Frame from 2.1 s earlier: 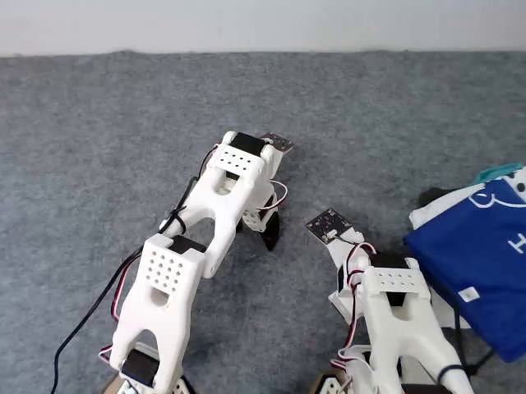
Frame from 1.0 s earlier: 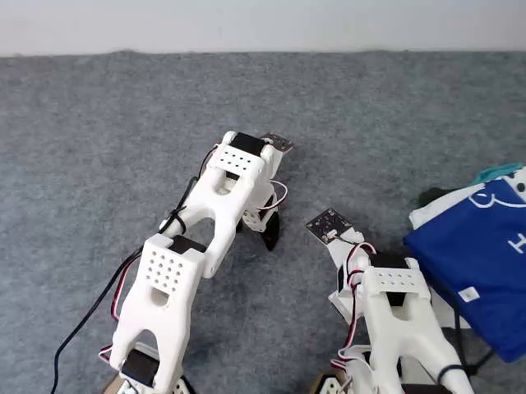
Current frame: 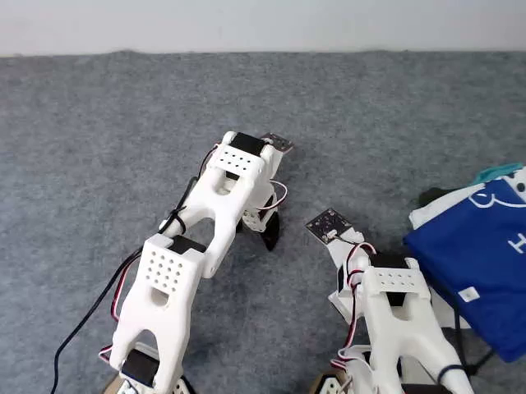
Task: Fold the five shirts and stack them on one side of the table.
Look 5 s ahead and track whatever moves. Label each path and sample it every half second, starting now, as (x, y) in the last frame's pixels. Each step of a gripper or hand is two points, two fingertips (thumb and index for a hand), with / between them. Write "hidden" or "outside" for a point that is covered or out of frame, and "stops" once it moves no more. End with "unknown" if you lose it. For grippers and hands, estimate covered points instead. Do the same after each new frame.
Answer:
blue shirt: (488, 266) (488, 266) (488, 266) (488, 266) (488, 266) (490, 273) (500, 310) (509, 347) hidden hidden hidden
white printed shirt: (478, 253) (478, 253) (478, 253) (478, 253) (478, 253) (479, 258) (484, 284) (489, 310) hidden hidden hidden
teal shirt: (496, 230) (496, 230) (496, 230) (496, 230) (496, 230) (496, 235) (497, 258) (499, 282) hidden hidden hidden

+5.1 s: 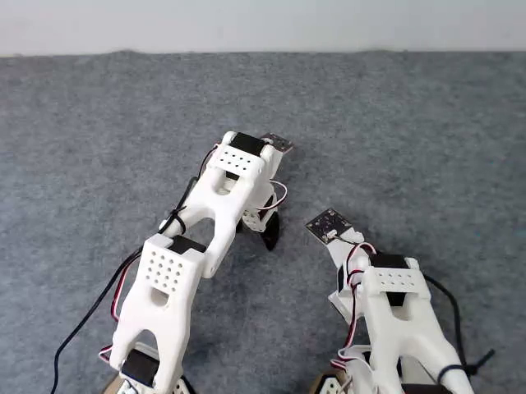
blue shirt: hidden hidden hidden hidden hidden hidden (95, 41) (147, 171) (152, 148) (210, 79) (245, 118)
teal shirt: hidden hidden hidden hidden hidden hidden hidden (167, 186) (152, 201) hidden hidden
dark olive shirt: hidden hidden hidden hidden hidden hidden (125, 181) (178, 219) stops
red shirt: hidden hidden hidden hidden hidden hidden (164, 89) (166, 112) (175, 163) (215, 85) (245, 124)
human hand: outside outside outside outside outside outside (72, 20)/(143, 12) (139, 67)/(175, 59) (144, 164)/(167, 147) outside (156, 98)/(164, 66)

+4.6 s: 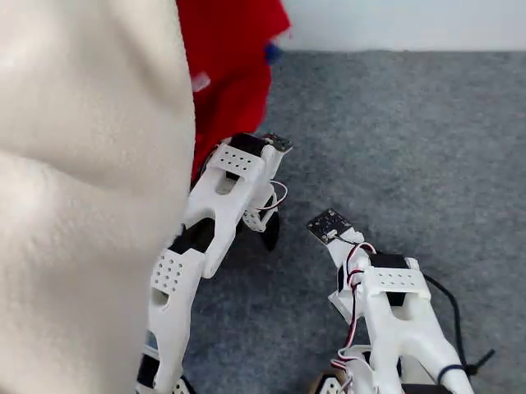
blue shirt: (222, 66) (251, 131) (242, 127) (198, 201) (174, 219) (162, 201) (150, 182) stops
white printed shirt: hidden (182, 133) (174, 135) (182, 135) (189, 137) (196, 139) (202, 141) stops
teal shirt: hidden hidden hidden (168, 74) (163, 90) (153, 117) (144, 144) stops
red shirt: (224, 70) (251, 138) (253, 140) (245, 160) (241, 169) (237, 170) stops
human hand: outside (156, 98)/(164, 66) (148, 140)/(136, 94) (107, 60)/(121, 33) (71, 89)/(90, 65) (38, 190)/(49, 161) (5, 291)/(8, 256) outside outside outside outside

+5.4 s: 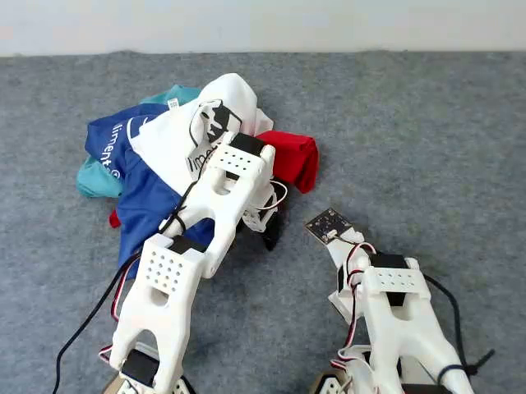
blue shirt: (150, 182) (150, 182) (150, 182) (150, 182) (150, 182) (151, 183) (153, 185) (155, 186) (136, 185) (86, 181) (41, 215)
white printed shirt: (202, 141) (202, 141) (202, 141) (202, 141) (202, 141) (204, 142) (209, 144) (214, 146) (200, 148) (158, 149) (83, 187)
teal shirt: (144, 144) (144, 144) (144, 144) (144, 144) (144, 144) (144, 143) (145, 143) (145, 142) (149, 137) (158, 125) (154, 125)
dark olive shirt: hidden hidden hidden hidden hidden hidden hidden hidden (170, 231) (159, 228) (159, 228)
red shirt: (234, 171) (234, 171) (234, 171) (235, 172) (236, 173) (237, 175) (239, 178) (241, 181) (235, 181) (215, 179) (215, 179)
left gripper: (270, 250)/(239, 232) (270, 250)/(239, 232) (270, 250)/(239, 232) (268, 255)/(235, 236) (265, 260)/(232, 239) (259, 256)/(223, 235) (248, 238)/(207, 221) (237, 220)/(191, 206) (190, 207)/(151, 198) (86, 201)/(76, 201) outside
right gripper: (368, 317)/(360, 323) (368, 317)/(360, 323) (368, 317)/(360, 323) (367, 317)/(359, 323) (366, 317)/(357, 323) (368, 314)/(359, 320) (374, 307)/(365, 311) (381, 300)/(371, 302) (385, 295)/(375, 296) stops

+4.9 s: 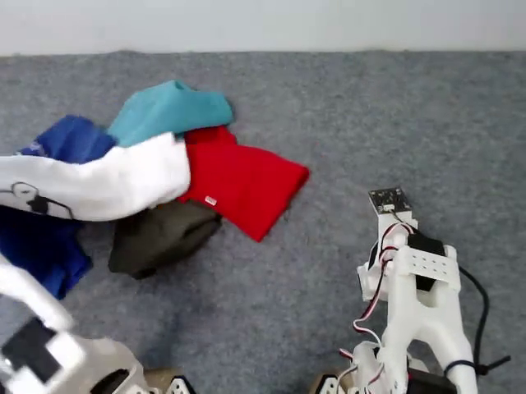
blue shirt: (48, 209) (12, 238) (10, 242) (8, 275) (11, 277) stops
white printed shirt: (89, 181) (59, 213) (59, 223) (56, 235) (50, 234) (45, 233) (45, 233) (45, 233) (45, 236) (45, 241) (45, 243)
dark olive shirt: (159, 228) (159, 228) (159, 228) (159, 228) (159, 228) (157, 226) (143, 212) (112, 212) (94, 217) stops
red shirt: (215, 179) (215, 179) (215, 179) (215, 179) (215, 179) (202, 175) (137, 154) (54, 158) (29, 172) (49, 181) (58, 185)
left gripper: outside (7, 212)/(2, 217) (10, 205)/(0, 215) (39, 184)/(0, 212) (142, 184)/(90, 198) (204, 183)/(149, 185) (104, 174)/(81, 176) (30, 191)/(22, 195) (46, 197)/(27, 204) (112, 184)/(72, 194) (150, 187)/(105, 195)

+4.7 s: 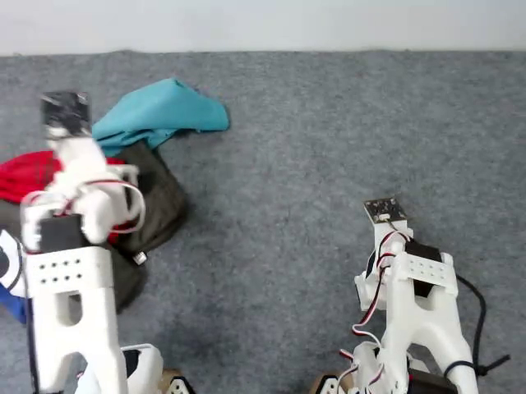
white printed shirt: (45, 243) (45, 243) (45, 243) (45, 243) (45, 243) (45, 243) (50, 243) (57, 243) (63, 244) stops
dark olive shirt: (92, 220) (92, 220) (92, 220) (92, 220) (92, 223) (92, 225) (158, 191) (209, 171) (185, 198) (158, 213) (152, 214)
red shirt: (58, 185) (58, 185) (58, 185) (58, 185) (58, 185) (58, 185) (58, 187) (72, 194) (85, 199) (89, 203) (90, 204)
left gripper: (138, 179)/(90, 190) (158, 193)/(115, 199) (178, 207)/(140, 207) (191, 216)/(158, 211) (175, 204)/(152, 201) (159, 192)/(146, 190) (176, 141)/(166, 139) (185, 96)/(175, 94) (121, 117)/(111, 116) (69, 154)/(59, 155) (63, 168)/(53, 170)
right gripper: (382, 303)/(372, 304) (382, 303)/(372, 304) (382, 303)/(372, 304) (382, 303)/(372, 304) (381, 304)/(372, 305) (381, 305)/(371, 306) (381, 305)/(371, 306) (381, 305)/(371, 306) (346, 295)/(334, 301) (286, 276)/(268, 291) (244, 260)/(222, 281)

